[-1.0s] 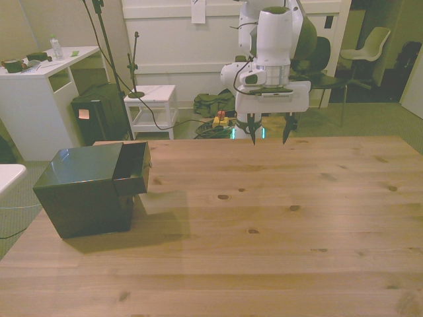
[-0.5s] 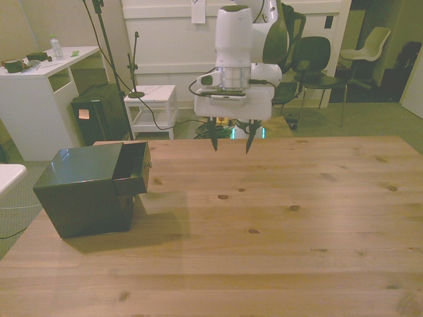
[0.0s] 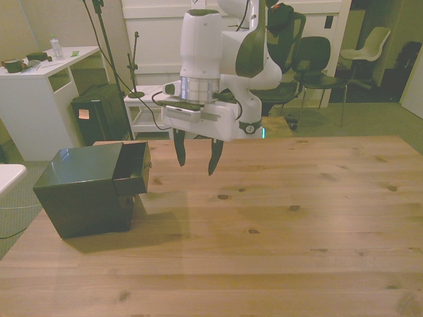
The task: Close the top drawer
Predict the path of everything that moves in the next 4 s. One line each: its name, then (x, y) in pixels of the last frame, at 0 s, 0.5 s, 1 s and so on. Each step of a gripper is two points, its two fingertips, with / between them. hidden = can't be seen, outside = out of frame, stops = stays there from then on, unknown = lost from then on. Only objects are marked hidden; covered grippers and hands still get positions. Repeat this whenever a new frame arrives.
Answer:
black top drawer: (132, 169) (132, 169) (132, 169) (132, 169) (129, 169) (123, 170) (117, 170) (114, 170) (113, 170)
gripper: (184, 163)/(209, 172) (180, 162)/(201, 171) (178, 161)/(188, 166) (167, 157)/(167, 158) (152, 156)/(152, 156) (141, 156)/(141, 156) (132, 155)/(132, 155) (128, 154)/(128, 154) (136, 157)/(136, 157)

